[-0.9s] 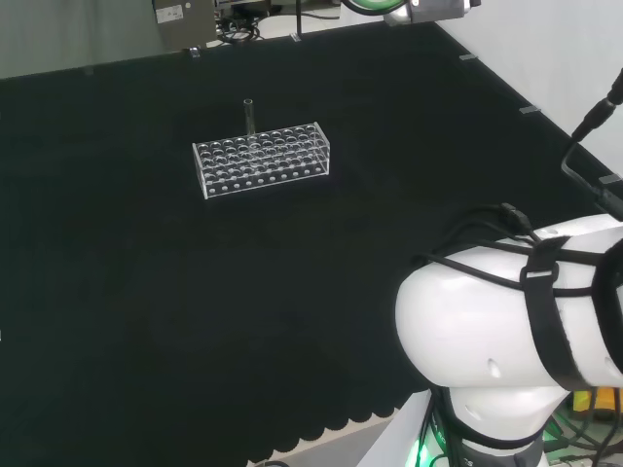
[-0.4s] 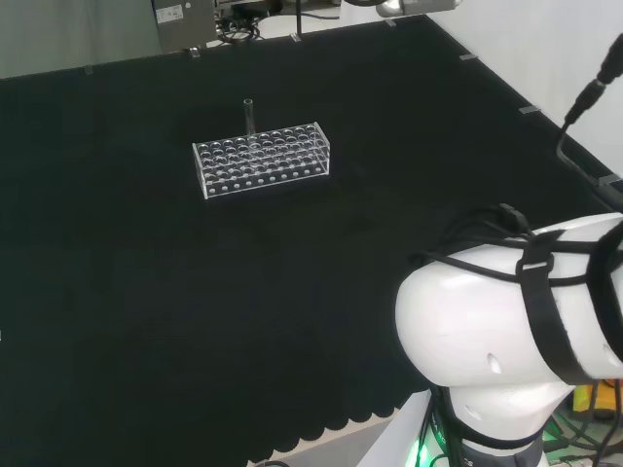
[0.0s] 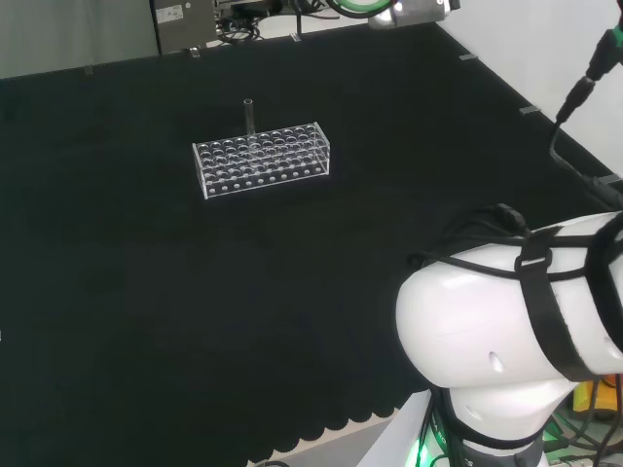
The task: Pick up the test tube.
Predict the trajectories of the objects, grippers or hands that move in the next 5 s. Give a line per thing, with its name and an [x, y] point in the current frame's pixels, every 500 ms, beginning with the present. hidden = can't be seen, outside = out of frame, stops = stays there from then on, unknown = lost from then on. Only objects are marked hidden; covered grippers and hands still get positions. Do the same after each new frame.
robot's hand: outside outside outside outside [233, 16] [241, 56] [253, 76] [255, 90] [248, 102] [250, 113] [248, 117]

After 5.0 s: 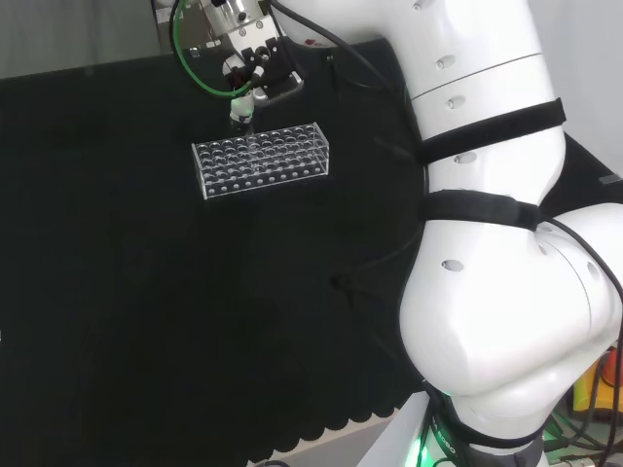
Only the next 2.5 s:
clear glass test tube: [249, 131] [246, 131] [247, 124] [248, 116] [247, 104] [245, 94]
robot's hand: [248, 117] [244, 117] [251, 120] [241, 92] [246, 79] unknown

